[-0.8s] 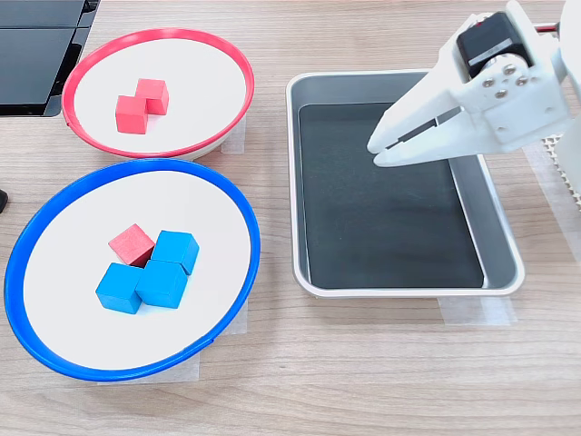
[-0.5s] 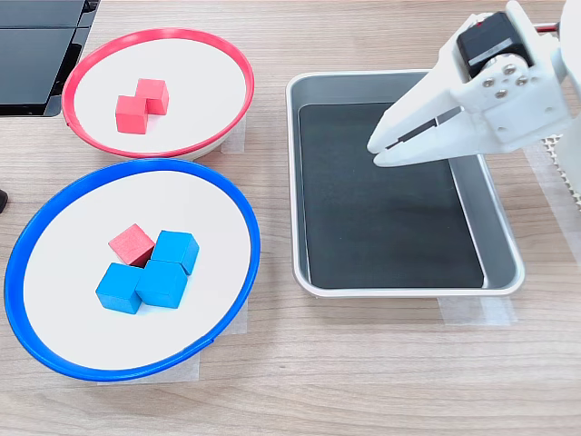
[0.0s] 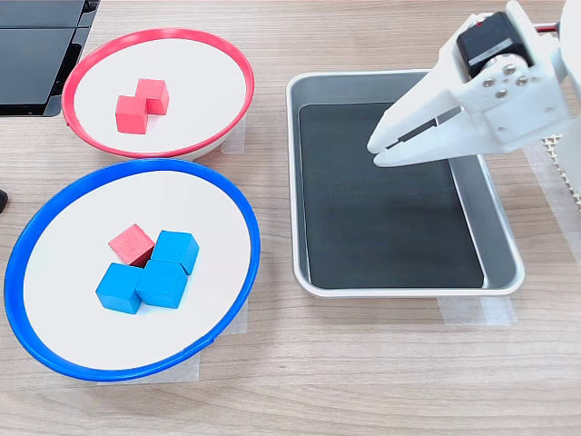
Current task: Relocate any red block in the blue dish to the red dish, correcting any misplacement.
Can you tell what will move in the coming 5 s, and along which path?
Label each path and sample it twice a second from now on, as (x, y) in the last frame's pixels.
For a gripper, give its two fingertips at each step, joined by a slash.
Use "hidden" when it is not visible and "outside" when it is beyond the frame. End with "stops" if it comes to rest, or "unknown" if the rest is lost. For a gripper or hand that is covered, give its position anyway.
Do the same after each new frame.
gripper: (376, 157)/(376, 157) (376, 157)/(376, 157) (376, 157)/(376, 157) (376, 157)/(376, 157) (376, 157)/(376, 157) (381, 139)/(381, 139) (285, 53)/(284, 53) (145, 87)/(124, 88) (126, 162)/(103, 168) (139, 206)/(114, 215) (141, 223)/(116, 235)

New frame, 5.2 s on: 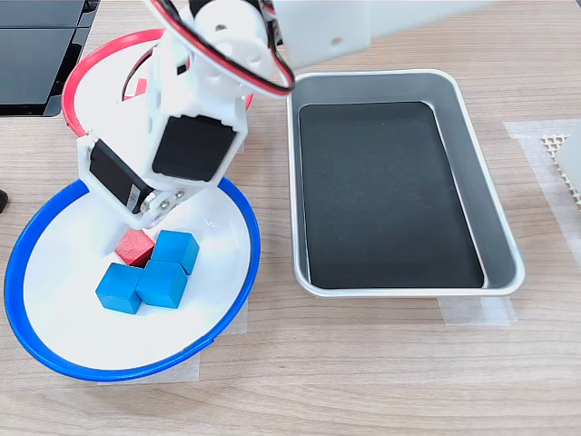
red block: (133, 245) (137, 246) (135, 223) (139, 137) (162, 84) (182, 94) (179, 116) (172, 119) stops
gripper: (145, 230)/(120, 242) (150, 239)/(129, 250) (153, 232)/(152, 232) (137, 127)/(136, 127) (166, 65)/(165, 65) (197, 103)/(196, 103) (188, 115)/(179, 118) (177, 103)/(155, 109) (206, 40)/(206, 40) (327, 114)/(327, 114) (369, 159)/(368, 158)

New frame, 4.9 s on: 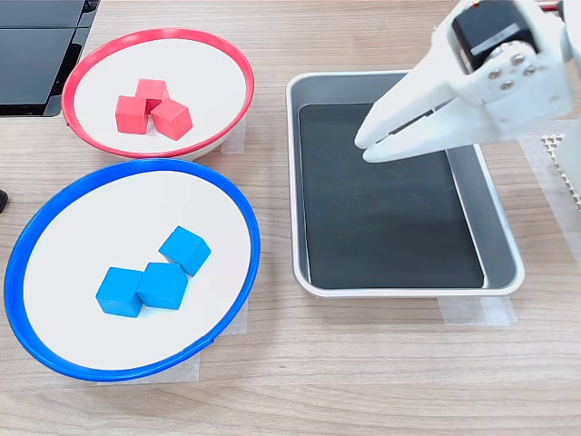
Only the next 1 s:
gripper: (366, 152)/(366, 152) (368, 162)/(368, 162) (376, 167)/(376, 166)

